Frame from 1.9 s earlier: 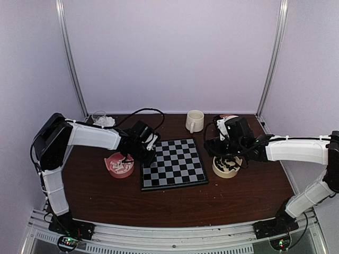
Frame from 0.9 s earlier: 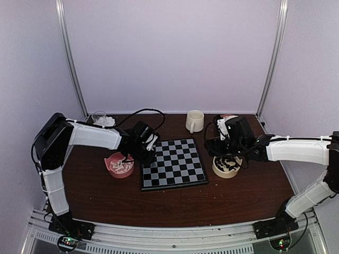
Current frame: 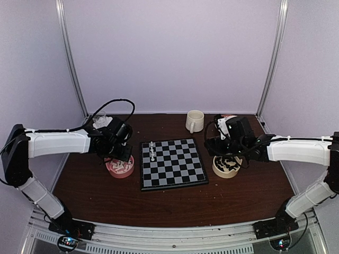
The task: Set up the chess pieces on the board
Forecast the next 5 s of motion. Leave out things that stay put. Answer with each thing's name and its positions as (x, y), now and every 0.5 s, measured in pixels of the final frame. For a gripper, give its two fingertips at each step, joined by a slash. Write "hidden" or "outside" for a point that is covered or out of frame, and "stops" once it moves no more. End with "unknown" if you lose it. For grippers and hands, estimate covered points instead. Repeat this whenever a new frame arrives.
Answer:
left gripper: (126, 161)/(129, 157) (125, 163)/(128, 159) (124, 164)/(127, 160) (124, 163)/(126, 159) (123, 162)/(126, 159) (123, 164)/(125, 161) (123, 164)/(125, 161) (123, 164)/(126, 161) (122, 163)/(125, 160) (121, 163)/(124, 160) (120, 163)/(122, 160)

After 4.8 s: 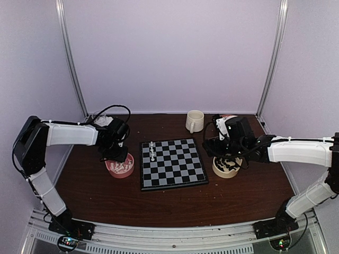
white chess piece: hidden hidden hidden hidden hidden (136, 155) (142, 154) (143, 154) hidden (146, 155) (151, 160)
left gripper: (120, 162)/(123, 160) (119, 163)/(121, 161) (118, 163)/(121, 161) (119, 162)/(121, 160) (128, 158)/(129, 156) (136, 154)/(136, 152) (143, 151)/(143, 149) (144, 151)/(144, 149) (146, 152)/(146, 150) (144, 150)/(144, 147) (146, 155)/(146, 152)
right gripper: (208, 154)/(206, 146) (208, 154)/(206, 146) (208, 154)/(206, 146) (206, 155)/(203, 147) (186, 162)/(184, 156) (166, 169)/(165, 165) (148, 162)/(148, 157) (144, 159)/(144, 154) (143, 157)/(144, 154) (145, 159)/(146, 156) (152, 164)/(153, 161)

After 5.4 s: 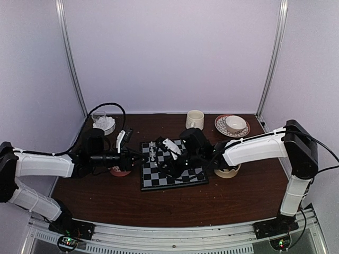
white chess piece: (156, 165) (154, 165) (155, 168) hidden hidden (160, 167) (157, 160) (159, 156) (159, 156) (160, 154) (160, 149)
left gripper: (148, 161)/(148, 157) (153, 163)/(153, 158) (157, 165)/(157, 160) (160, 167)/(160, 163) (161, 167)/(161, 164) (161, 165)/(161, 162) (156, 158)/(156, 156) (157, 154)/(157, 152) (159, 155)/(159, 153) (154, 154)/(155, 151) (144, 150)/(146, 146)
right gripper: (157, 168)/(158, 165) (155, 169)/(156, 166) (156, 172)/(157, 169) (157, 171)/(158, 168) (158, 170)/(159, 167) (158, 169)/(159, 166) (159, 166)/(160, 162) (161, 165)/(162, 160) (160, 161)/(161, 158) (159, 157)/(160, 155) (160, 153)/(161, 150)

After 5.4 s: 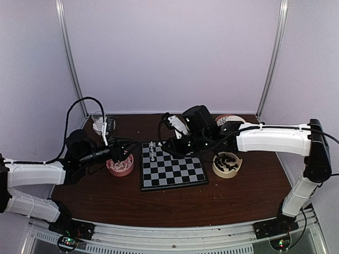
white chess piece: (160, 144) (172, 158) hidden hidden hidden (187, 175) (187, 175) (187, 175) (187, 175) (186, 174) (181, 172)
left gripper: (135, 147)/(138, 142) (133, 155)/(138, 150) (132, 157)/(136, 151) stops
right gripper: (161, 148)/(162, 145) (174, 160)/(173, 157) (183, 170)/(181, 167) (184, 173)/(182, 170) (184, 172)/(182, 170) (184, 171)/(181, 169) (185, 172)/(182, 170) (188, 171)/(184, 170) (189, 173)/(185, 172) (189, 173)/(185, 172) (183, 170)/(181, 169)

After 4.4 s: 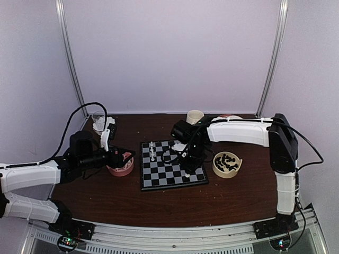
white chess piece: (187, 174) (183, 173) (170, 167) (159, 167) (156, 170) (155, 170) (155, 170) hidden hidden hidden hidden
left gripper: (131, 157)/(136, 152) (131, 157)/(135, 152) (130, 157)/(134, 151) (130, 156)/(133, 151) (129, 156)/(132, 150) (130, 157)/(133, 152) (144, 164)/(147, 159) (152, 172)/(155, 166) (153, 175)/(156, 169) (152, 175)/(155, 171) (151, 176)/(153, 173)
right gripper: (189, 174)/(186, 173) (185, 171)/(182, 170) (172, 166)/(170, 164) (161, 166)/(159, 164) (158, 169)/(156, 167) (161, 169)/(157, 166) (176, 169)/(173, 165) (188, 160)/(186, 154) (193, 155)/(190, 148) stops

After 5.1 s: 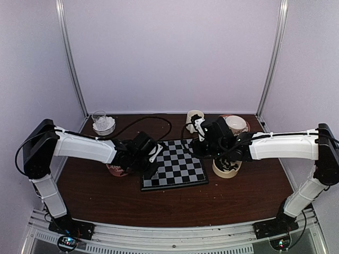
left gripper: (150, 176)/(153, 174) (140, 161)/(142, 158) (139, 150)/(141, 147) (144, 153)/(146, 150) (146, 155)/(147, 152) (146, 155)/(147, 152) (145, 156)/(147, 152) (145, 157)/(147, 152) (145, 157)/(147, 152) (141, 154)/(144, 149) (127, 160)/(130, 156)

